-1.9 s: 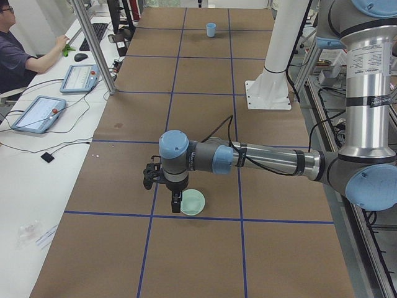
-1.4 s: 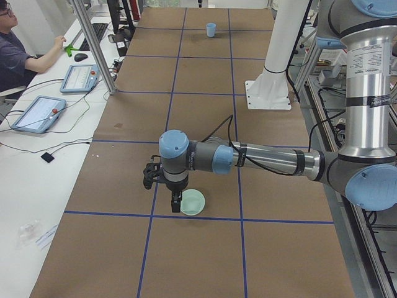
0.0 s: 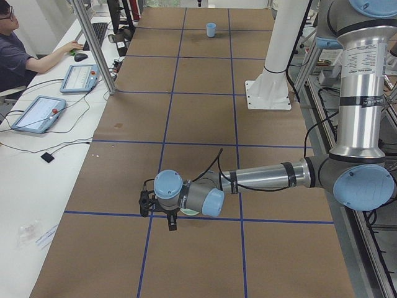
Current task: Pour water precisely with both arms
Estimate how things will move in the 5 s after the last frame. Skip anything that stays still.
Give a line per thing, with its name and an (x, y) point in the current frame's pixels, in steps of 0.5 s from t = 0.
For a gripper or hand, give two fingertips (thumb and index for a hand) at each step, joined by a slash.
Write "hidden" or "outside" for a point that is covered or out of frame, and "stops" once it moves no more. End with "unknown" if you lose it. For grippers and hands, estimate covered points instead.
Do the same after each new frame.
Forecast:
pale green bowl: (192, 202) hidden hidden hidden hidden (166, 142) (176, 101) (183, 94) (189, 92) (192, 90) (192, 90)
hand on the left: (77, 47)/(84, 46) (75, 47)/(81, 45) (74, 47)/(79, 44) (73, 47)/(77, 44) (72, 46)/(76, 43) (71, 46)/(75, 43) (74, 47)/(79, 45) (75, 47)/(81, 45) stops
robot's left gripper: (173, 223)/(172, 202) (183, 222)/(184, 202) (192, 223)/(193, 204) (194, 219)/(194, 211) (187, 203)/(187, 203) (170, 152)/(170, 152) (180, 104)/(180, 103) (191, 96)/(191, 95) (196, 94)/(196, 94) (196, 94)/(193, 89) (187, 87)/(181, 76)
robot's right gripper: (201, 6)/(201, 1) (201, 6)/(201, 1) (201, 6)/(202, 1) (201, 6)/(202, 1) (201, 6)/(201, 1) (201, 6)/(202, 1) (201, 6)/(202, 0) (201, 6)/(202, 0) (201, 6)/(202, 0) (200, 5)/outside (194, 1)/outside

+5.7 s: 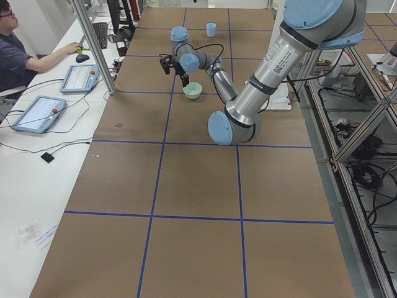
hand on the left: (77, 47)/(82, 45) (77, 47)/(83, 44) (77, 47)/(83, 44) (78, 46)/(83, 44) (78, 46)/(83, 44) (78, 46)/(83, 44) (71, 49)/(77, 48) (58, 57)/(62, 57) (44, 65)/(48, 66) (35, 71)/(39, 73) (33, 74)/(36, 75)
robot's right gripper: (196, 2)/outside (204, 0)/outside (207, 8)/(215, 1) (210, 14)/(219, 8) (210, 22)/(220, 16) (209, 28)/(219, 24) (210, 29)/(220, 25) (210, 31)/(220, 27) (210, 32)/(220, 28) (209, 32)/(218, 28) (207, 31)/(216, 27)

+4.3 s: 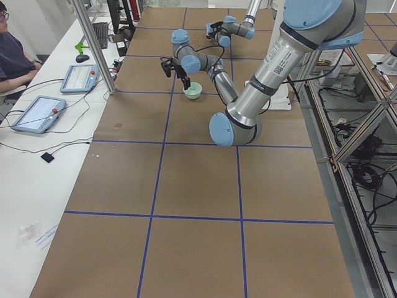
light blue cup: (211, 30) (211, 30) (211, 30) (210, 29) (206, 27) (194, 19) (181, 12) (177, 14) (177, 22) (178, 31) (186, 45)
hand on the left: (35, 70)/(39, 72) (34, 73)/(38, 74) (30, 74)/(34, 77) (26, 75)/(29, 80) (25, 75)/(28, 79) (28, 75)/(31, 78) (30, 75)/(34, 77) stops
hand on the right: (37, 66)/(40, 70) (35, 68)/(38, 72) (31, 71)/(34, 75) (27, 73)/(31, 78) (26, 73)/(30, 79) (28, 72)/(32, 77) (30, 71)/(34, 75) stops
robot's left gripper: (186, 90)/(180, 79) (186, 91)/(179, 80) (186, 90)/(179, 80) (186, 90)/(179, 79) (186, 89)/(180, 78) (186, 88)/(179, 77) (180, 85)/(176, 74) (175, 91)/(172, 79) (172, 96)/(170, 84) (169, 100)/(167, 88) (165, 108)/(164, 96)
robot's right gripper: (209, 33)/(219, 28) (207, 31)/(217, 27) (207, 31)/(216, 27) (206, 31)/(215, 27) (205, 28)/(212, 24) (193, 19)/(200, 15) (179, 13)/(184, 7) (169, 18)/(173, 13) (169, 28)/(170, 23) (178, 42)/(174, 36) (189, 55)/(183, 51)

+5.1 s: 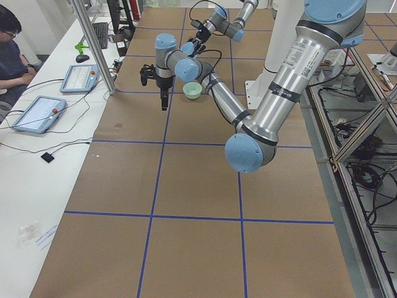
light blue cup: (188, 48) (194, 56) (199, 64) (201, 70) (202, 73) (202, 73) (201, 74) (201, 74) (200, 73) (197, 69) (193, 65)
robot's left gripper: (164, 110)/(164, 97) (164, 114)/(164, 101) (163, 118)/(163, 105) (161, 120)/(161, 107) (162, 123)/(162, 110) (162, 124)/(162, 111) stops
robot's right gripper: (191, 57)/(185, 53) (201, 65)/(194, 61) (203, 74)/(196, 69) (205, 80)/(198, 75) (207, 82)/(200, 77) (207, 82)/(200, 77) (207, 81)/(200, 76) (208, 80)/(200, 75) (208, 78)/(200, 73) (207, 80)/(199, 75) (204, 82)/(197, 76)

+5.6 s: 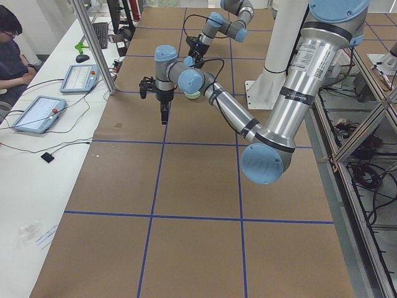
light blue cup: (189, 61) (181, 42) (178, 27) (184, 18) (193, 11) (202, 8) (209, 17) (216, 25) (219, 29) (222, 32) (224, 34)
hand on the left: (30, 74)/(34, 76) (30, 74)/(34, 76) (29, 74)/(33, 78) (28, 75)/(32, 79) (28, 75)/(31, 79) (27, 75)/(30, 79) (27, 75)/(30, 79) (27, 75)/(30, 79) (26, 80)/(28, 84) (23, 87)/(26, 91) (22, 92)/(23, 95)
robot's left gripper: (164, 124)/(165, 110) (167, 120)/(167, 107) (170, 117)/(170, 103) (172, 114)/(172, 101) stops
robot's right gripper: (193, 71)/(189, 64) (181, 51)/(181, 44) (174, 34)/(178, 28) (179, 18)/(184, 14) (189, 7)/(196, 4) (198, 10)/(206, 6) (205, 17)/(213, 15) (210, 19)/(218, 19) (216, 20)/(224, 21) (221, 23)/(229, 24) (222, 27)/(230, 27)

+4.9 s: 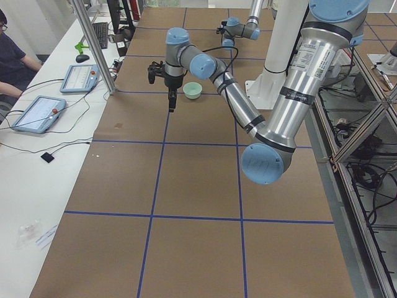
robot's right gripper: (222, 26)/(230, 26) (221, 30)/(230, 29) (221, 31)/(229, 30) (221, 31)/(229, 30) (221, 32)/(228, 31) (220, 32)/(229, 31) (219, 32)/(230, 31) (220, 29)/(230, 27) (221, 24)/(232, 22) (222, 19)/(233, 17) (215, 11)/(226, 8)

